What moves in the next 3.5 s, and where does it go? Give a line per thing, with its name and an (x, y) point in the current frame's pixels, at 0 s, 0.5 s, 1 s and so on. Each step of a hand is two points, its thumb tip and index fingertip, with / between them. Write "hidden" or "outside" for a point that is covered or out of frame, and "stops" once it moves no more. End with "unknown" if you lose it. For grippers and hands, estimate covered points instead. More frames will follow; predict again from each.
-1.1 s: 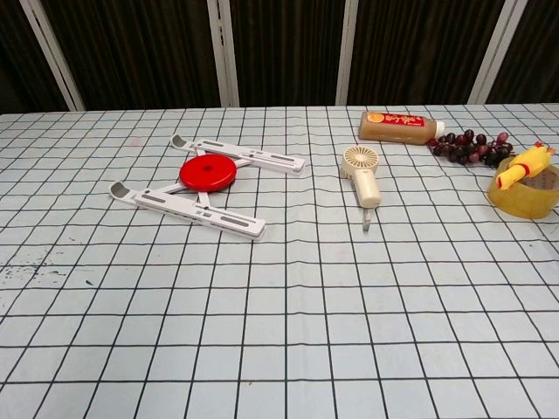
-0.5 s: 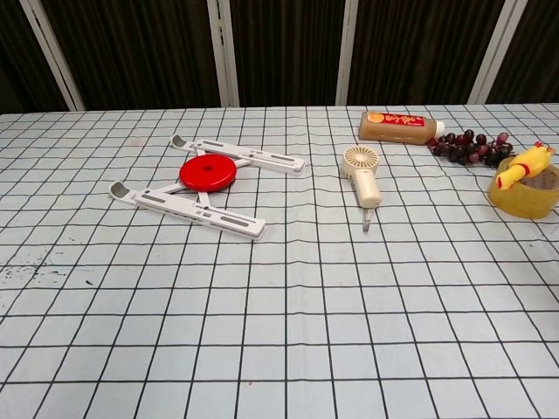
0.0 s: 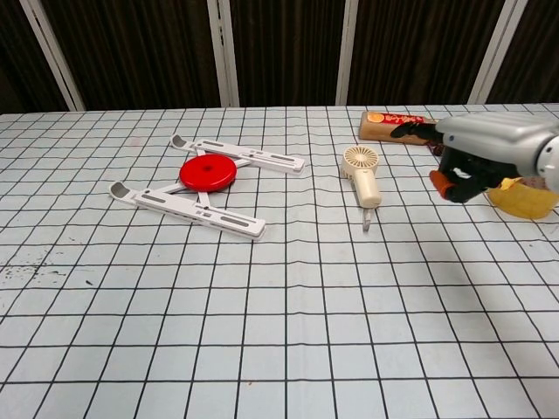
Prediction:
robot hand: (432, 174)/(391, 134) (397, 191)/(366, 159) (391, 197)/(364, 166) (390, 197)/(365, 167) (389, 199)/(362, 168) (389, 205)/(362, 171) (383, 185)/(357, 153) (445, 152)/(415, 107)

